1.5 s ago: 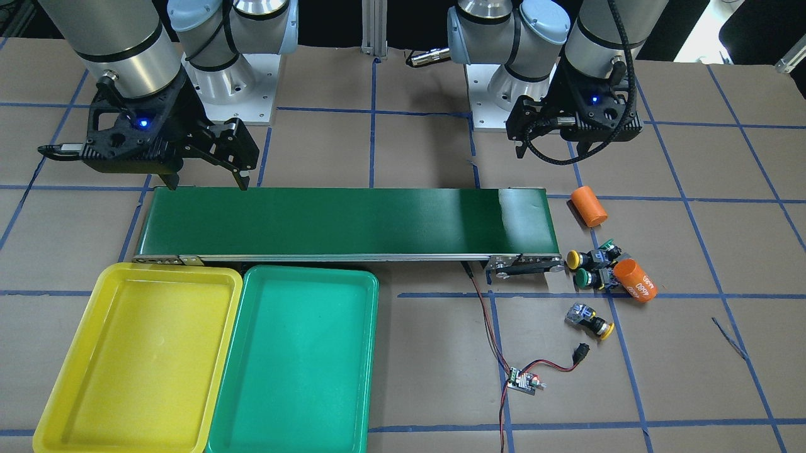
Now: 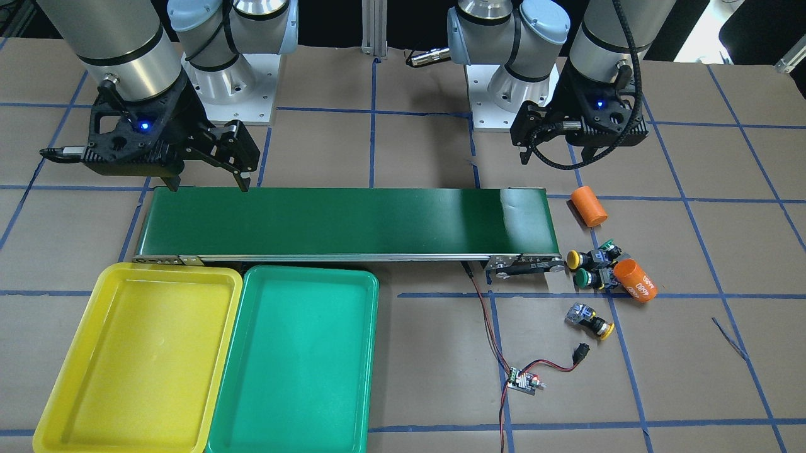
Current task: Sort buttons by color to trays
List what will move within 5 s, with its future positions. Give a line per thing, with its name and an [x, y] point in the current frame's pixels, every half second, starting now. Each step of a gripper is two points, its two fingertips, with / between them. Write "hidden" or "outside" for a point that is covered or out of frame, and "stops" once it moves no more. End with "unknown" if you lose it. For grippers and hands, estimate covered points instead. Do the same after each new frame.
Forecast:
orange cylinder with white print: [635, 279] [635, 279] [635, 279] [635, 279] [635, 280] [637, 283] [640, 286] [625, 277] [581, 249] [537, 221] [525, 216]
robot's left gripper: [581, 161]/[525, 162] [602, 171]/[549, 176] [662, 225]/[613, 230] [686, 262]/[640, 272] [660, 268]/[622, 285] [646, 266]/[610, 284] [635, 271]/[615, 280] [642, 258]/[621, 268] [598, 218]/[582, 231] [537, 203]/[524, 218] [513, 194]/[501, 209]

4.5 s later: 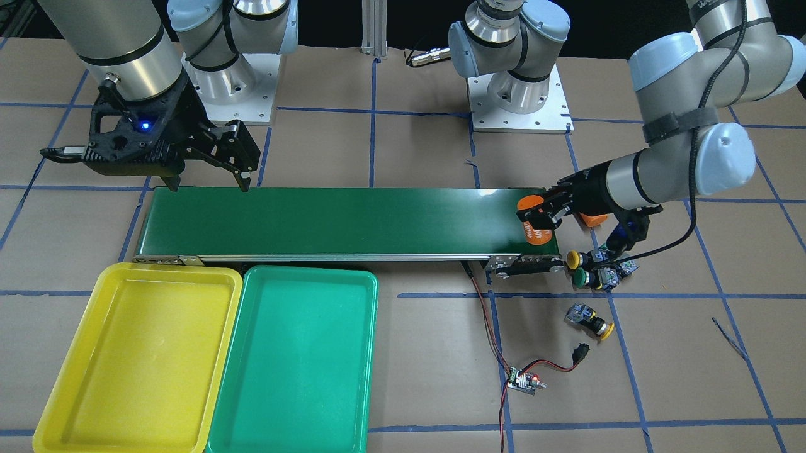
orange cylinder with white print: [534, 219] [524, 216] [513, 212] [508, 213] [505, 215] [501, 217] [493, 218] [485, 218] [477, 218] [470, 218] [461, 218]
robot's left gripper: [534, 202]/[521, 217] [513, 193]/[501, 209] [513, 193]/[504, 210] [508, 195]/[499, 212] [509, 192]/[499, 214] [530, 189]/[518, 216] [633, 179]/[607, 205] [658, 188]/[628, 205] [629, 193]/[600, 209] [620, 194]/[592, 209] [608, 202]/[582, 217]

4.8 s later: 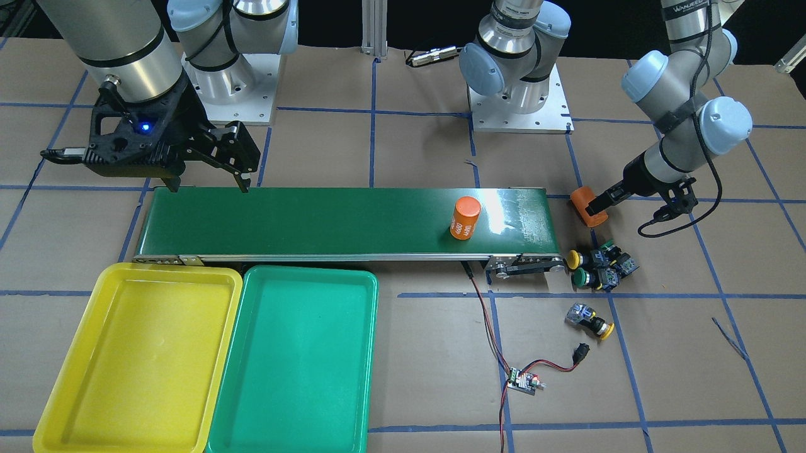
orange cylinder with white print: [465, 218] [454, 218] [445, 218] [438, 218] [429, 218] [419, 218] [410, 218] [401, 218] [392, 218] [384, 218] [374, 218]
plain orange cylinder: [588, 206] [590, 207] [599, 210] [622, 215] [579, 215] [536, 214] [522, 215] [512, 216] [504, 217] [496, 218] [487, 218]
robot's left gripper: [613, 199]/[586, 214] [601, 206]/[578, 220] [608, 214]/[595, 223] [632, 217]/[621, 231] [585, 219]/[576, 236] [548, 214]/[537, 230] [535, 207]/[521, 224] [563, 209]/[540, 237] [642, 220]/[612, 242] [661, 237]/[632, 258] [649, 245]/[621, 265]

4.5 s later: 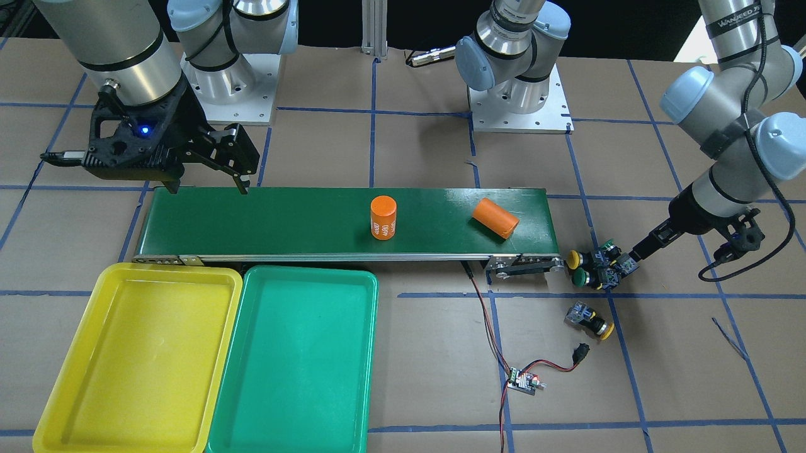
orange cylinder with white print: [383, 218] [373, 218] [364, 218] [354, 218] [345, 218] [335, 218] [325, 218] [316, 218] [307, 218] [298, 218] [289, 218]
plain orange cylinder: [495, 218] [486, 218] [477, 218] [467, 218] [459, 218] [450, 218] [441, 218] [432, 218] [424, 218] [415, 218] [407, 218]
green push button: [618, 258] [619, 257] [620, 256] [621, 255] [597, 242] [572, 228] [553, 221] [541, 220] [530, 220] [520, 220] [511, 220]
robot's left gripper: [660, 238]/[632, 258] [648, 245]/[620, 265] [639, 251]/[614, 269] [631, 256]/[618, 264] [650, 249]/[635, 256] [608, 237]/[589, 240] [552, 216]/[532, 216] [551, 221]/[529, 220] [574, 223]/[531, 221] [609, 248]/[564, 251] [616, 303]/[575, 316]
robot's right gripper: [243, 188]/[178, 187] [240, 189]/[176, 188] [238, 185]/[173, 184] [221, 183]/[151, 180] [218, 171]/[148, 166] stops

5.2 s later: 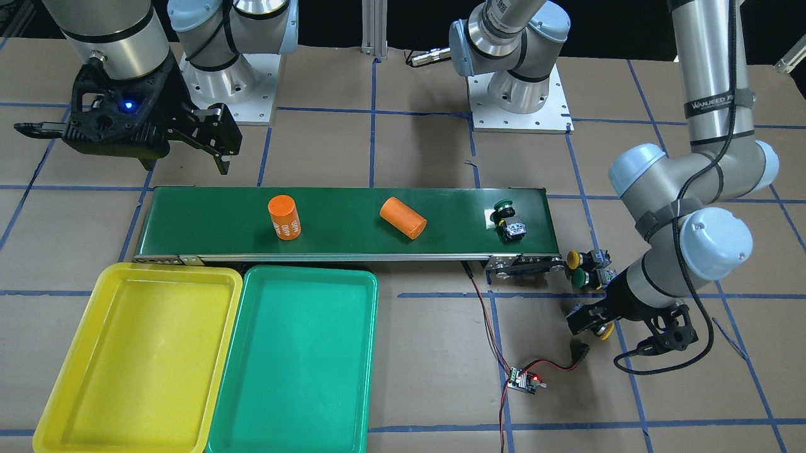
orange cylinder with white print: [285, 218] [275, 218] [266, 218] [257, 218] [248, 218] [240, 218] [232, 218] [222, 218] [211, 218] [201, 218] [192, 218]
plain orange cylinder: [403, 218] [394, 218] [386, 218] [377, 218] [369, 218] [361, 218] [354, 218] [344, 218] [334, 218] [325, 218] [317, 218]
green push button: [508, 220] [500, 220] [492, 220] [484, 220] [476, 220] [468, 220] [462, 220] [453, 220] [443, 220] [434, 220] [425, 220]
yellow push button: [589, 321] [589, 322] [588, 324] [581, 313] [568, 290] [554, 263] [538, 233] [524, 224] [513, 225] [504, 225] [496, 225]
robot's left gripper: [613, 315]/[573, 328] [608, 314]/[571, 329] [597, 316]/[572, 328] [598, 324]/[586, 330] [584, 307]/[570, 311] [547, 249]/[534, 251] [537, 224]/[524, 226] [547, 221]/[517, 223] [592, 237]/[550, 241] [620, 270]/[579, 273] [622, 279]/[582, 279]

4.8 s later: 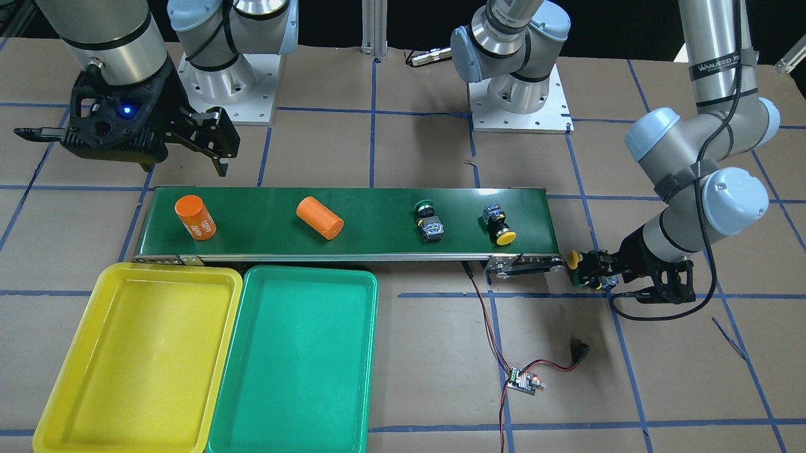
orange cylinder with white print: [195, 218] [186, 218] [176, 218] [166, 218] [156, 218] [146, 218] [137, 223] [130, 230] [122, 237] stops
plain orange cylinder: [320, 218] [311, 218] [302, 218] [292, 218] [283, 218] [273, 218] [263, 218] [254, 218] [244, 218] [235, 218] [226, 218]
green push button: [428, 220] [420, 220] [411, 220] [402, 220] [393, 220] [384, 220] [375, 220] [365, 220] [356, 220] [347, 220] [338, 220]
yellow push button: [499, 225] [490, 225] [481, 225] [473, 225] [463, 225] [454, 225] [445, 225] [437, 225] [428, 225] [419, 225] [410, 225]
green push button: [594, 278] [594, 278] [594, 278] [593, 277] [590, 274] [586, 271] [569, 260] [548, 247] [527, 234] [515, 230] [507, 230]
robot's left gripper: [621, 278]/[580, 279] [621, 283]/[581, 282] [616, 283]/[576, 283] [615, 281]/[577, 281] [616, 282]/[585, 284] [613, 274]/[584, 286] [562, 239]/[540, 259] [535, 216]/[519, 240] [535, 217]/[519, 243] [554, 223]/[535, 251] [612, 233]/[577, 254]
robot's right gripper: [220, 170]/[153, 166] [221, 170]/[154, 165] [222, 169]/[155, 164] [223, 166]/[157, 161] [223, 161]/[157, 156] [227, 149]/[163, 144] [235, 137]/[174, 132] [250, 151]/[194, 148] [260, 160]/[208, 158] [267, 178]/[217, 179] [269, 181]/[219, 182]

